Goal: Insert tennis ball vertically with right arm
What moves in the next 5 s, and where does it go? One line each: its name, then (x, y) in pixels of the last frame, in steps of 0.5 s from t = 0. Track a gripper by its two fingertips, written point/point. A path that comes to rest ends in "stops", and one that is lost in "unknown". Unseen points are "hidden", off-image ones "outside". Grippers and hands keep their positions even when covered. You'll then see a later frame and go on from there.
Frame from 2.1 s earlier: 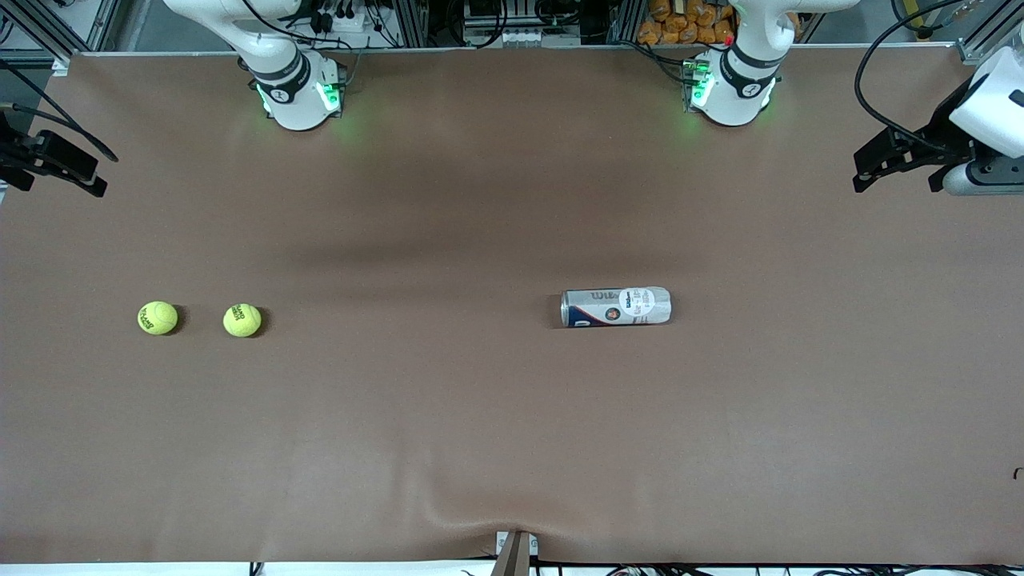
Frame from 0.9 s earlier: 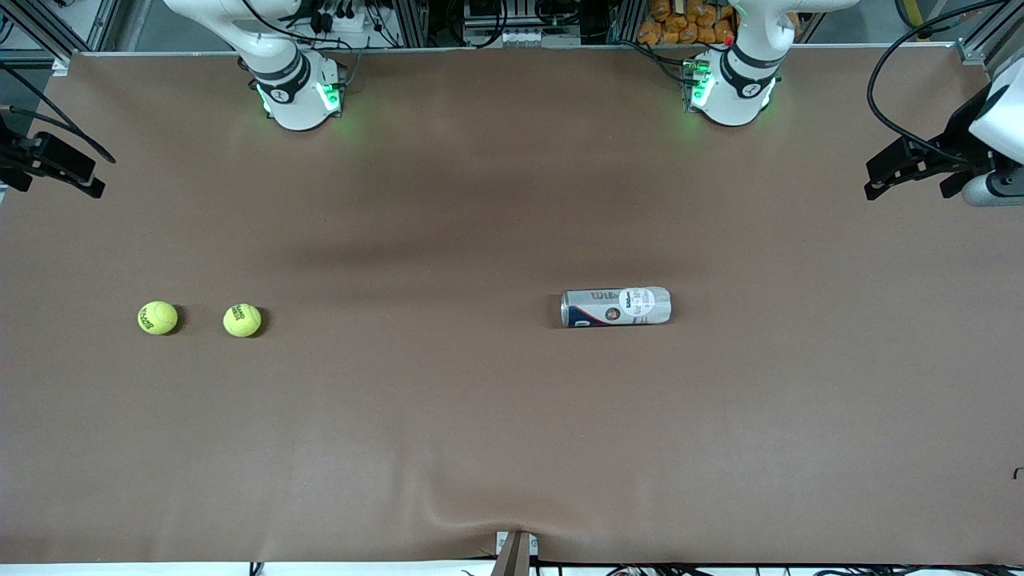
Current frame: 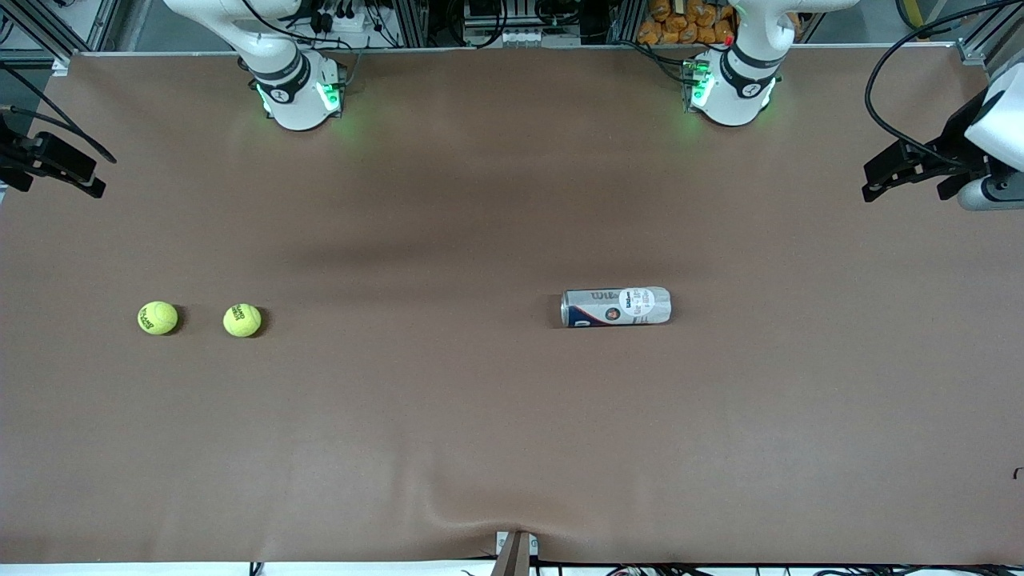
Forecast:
robot's left gripper: (868, 196)/(937, 193) (868, 196)/(937, 193) (868, 196)/(937, 193) (867, 193)/(936, 190) (855, 192)/(923, 190) (754, 209)/(817, 218) (671, 224)/(724, 241) (643, 241)/(682, 269) (645, 253)/(670, 291) (648, 260)/(661, 302) (648, 268)/(656, 311)

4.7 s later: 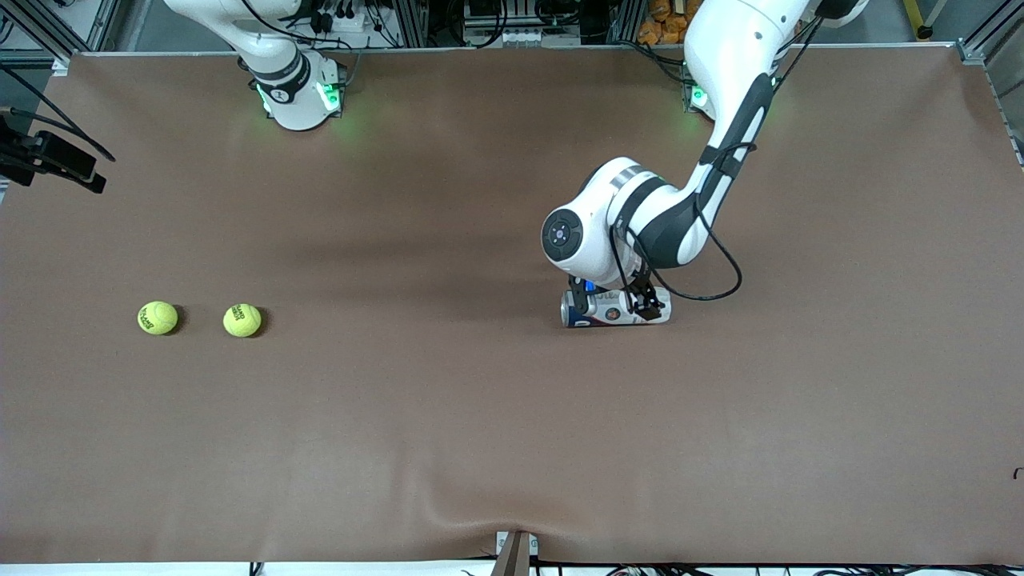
tennis ball can: (616, 307) (616, 307) (616, 307) (616, 307) (616, 307) (616, 307) (616, 307) (616, 310) (615, 310) (608, 311) (593, 313)
robot's left gripper: (649, 262)/(660, 305) (645, 274)/(652, 316) (641, 280)/(648, 321) (639, 284)/(645, 325) (638, 285)/(644, 325) (642, 290)/(648, 329) (642, 290)/(648, 329) (644, 295)/(648, 326) (643, 296)/(647, 326) (641, 296)/(645, 327) (626, 298)/(630, 329)
robot's right gripper: (34, 180)/(100, 186) (36, 177)/(102, 184) (38, 175)/(104, 182) (41, 169)/(107, 176) (41, 169)/(107, 176) (41, 169)/(107, 176) (41, 169)/(107, 176) (41, 169)/(107, 176) (43, 171)/(109, 177) (61, 198)/(124, 204) (66, 216)/(127, 222)

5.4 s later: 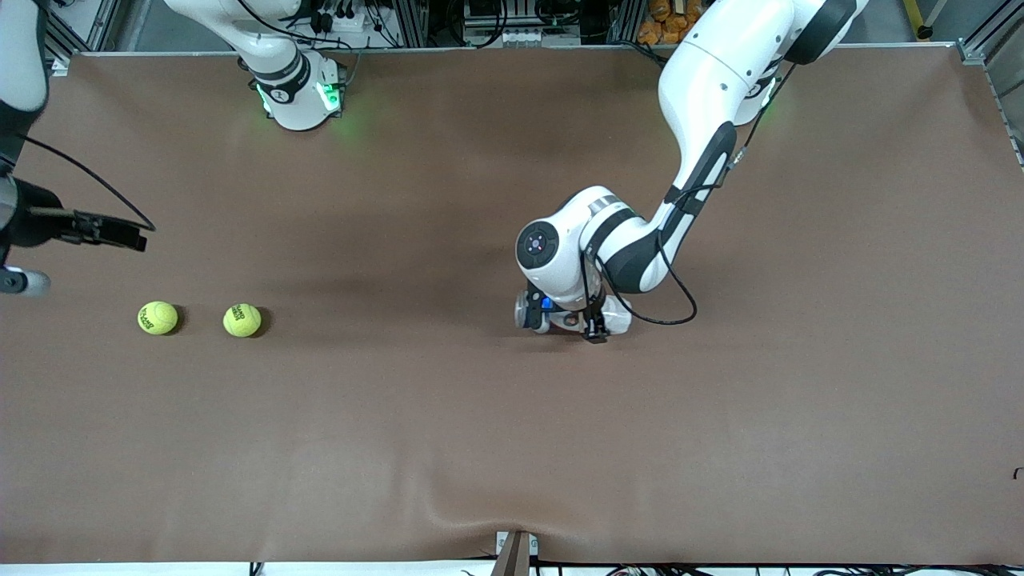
tennis ball can: (573, 315) (519, 328) (451, 325) (423, 310) (425, 313) (429, 307) (433, 304) (437, 307) stops
yellow tennis ball: (242, 320) (242, 320) (242, 320) (242, 320) (242, 320) (242, 320) (238, 317) (231, 310) (224, 303) (281, 286) (365, 268)
robot's left gripper: (602, 301)/(605, 332) (545, 323)/(551, 355) (474, 329)/(489, 359) (422, 315)/(441, 345) (415, 320)/(437, 349) (409, 312)/(431, 341) (417, 311)/(439, 338) (431, 314)/(451, 339) stops
robot's right gripper: (83, 238)/(142, 245) (107, 270)/(162, 275) (142, 290)/(193, 290) (177, 299)/(223, 297) (205, 304)/(248, 302) (212, 313)/(253, 311) (215, 320)/(256, 318) (220, 321)/(248, 320) (207, 308)/(236, 307) (260, 286)/(291, 291) (360, 252)/(390, 268)

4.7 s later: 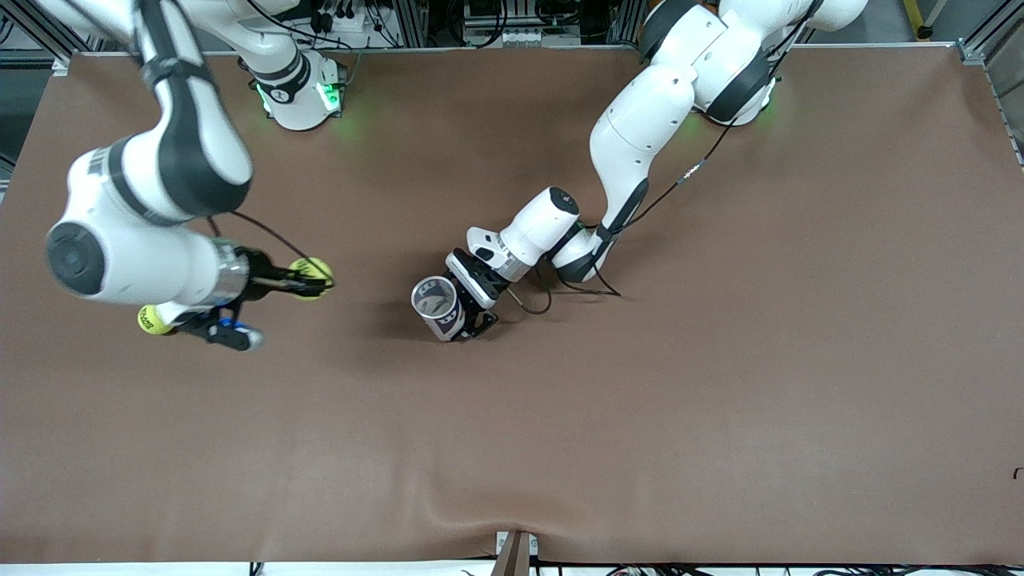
yellow tennis ball: (309, 278) (395, 263) (423, 273) (424, 287) (429, 291) stops
robot's right gripper: (296, 274)/(326, 283) (389, 248)/(418, 265) (407, 267)/(435, 286) (410, 279)/(436, 298) (416, 283)/(442, 302) (411, 279)/(448, 308) (317, 269)/(361, 297) (157, 295)/(205, 305) (103, 316)/(150, 315) (114, 323)/(156, 318) (123, 322)/(165, 316)

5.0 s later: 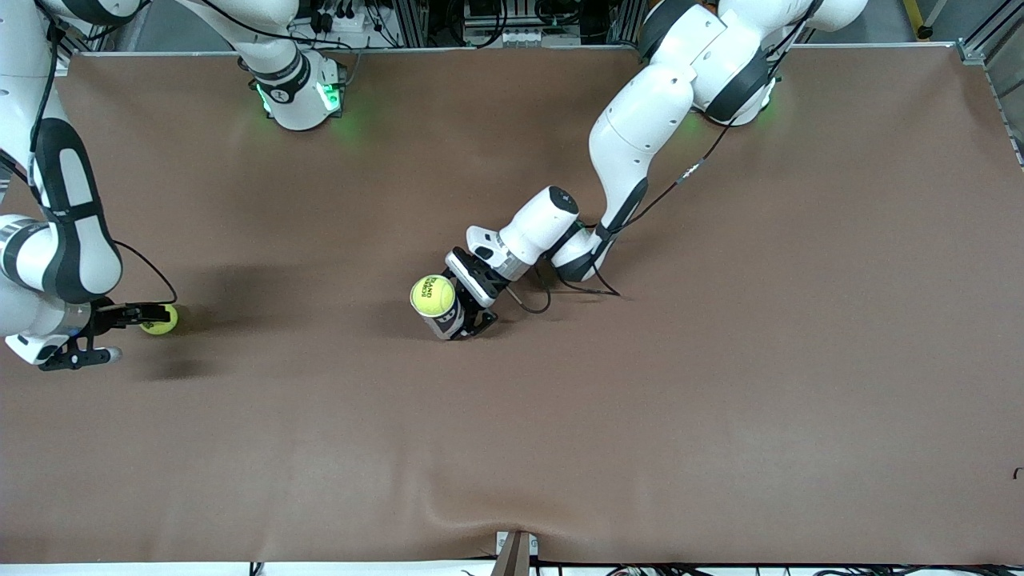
yellow tennis ball: (432, 296) (432, 296) (432, 296) (432, 296) (432, 296) (432, 296) (432, 296) (433, 296) (439, 305) (447, 317) (450, 323)
yellow tennis ball: (157, 318) (159, 317) (160, 317) (168, 315) (229, 302) (341, 287) (398, 287) (427, 288) (433, 294) (439, 304) (442, 311)
robot's right gripper: (123, 322)/(164, 316) (134, 318)/(174, 313) (141, 317)/(167, 312) (145, 315)/(171, 313) (209, 297)/(235, 305) (324, 275)/(349, 296) (410, 271)/(435, 293) (414, 274)/(439, 295) (417, 282)/(442, 303) (411, 284)/(446, 316) (376, 277)/(414, 311)

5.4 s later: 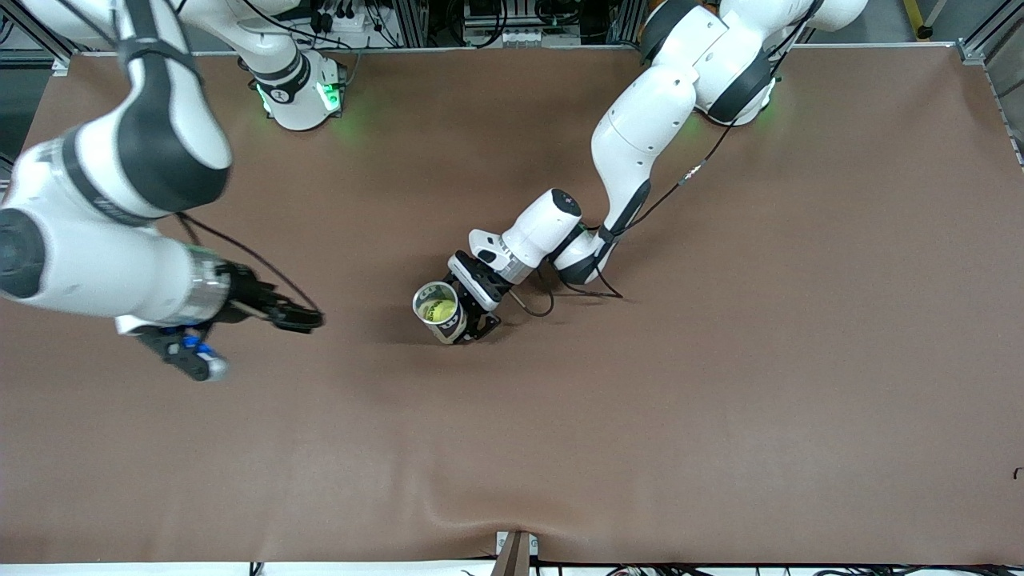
robot's left gripper: (432, 317)/(453, 342) (432, 317)/(453, 342) (430, 315)/(451, 341) (429, 314)/(450, 340) (430, 311)/(456, 343) (451, 307)/(478, 338) (495, 297)/(523, 326) (541, 292)/(575, 319) (639, 303)/(684, 325) (736, 310)/(792, 325) (817, 309)/(879, 317)
robot's right gripper: (278, 292)/(322, 318) (171, 298)/(220, 311) (84, 245)/(147, 253) (56, 193)/(125, 199) (58, 190)/(129, 193) (39, 189)/(112, 192) stops

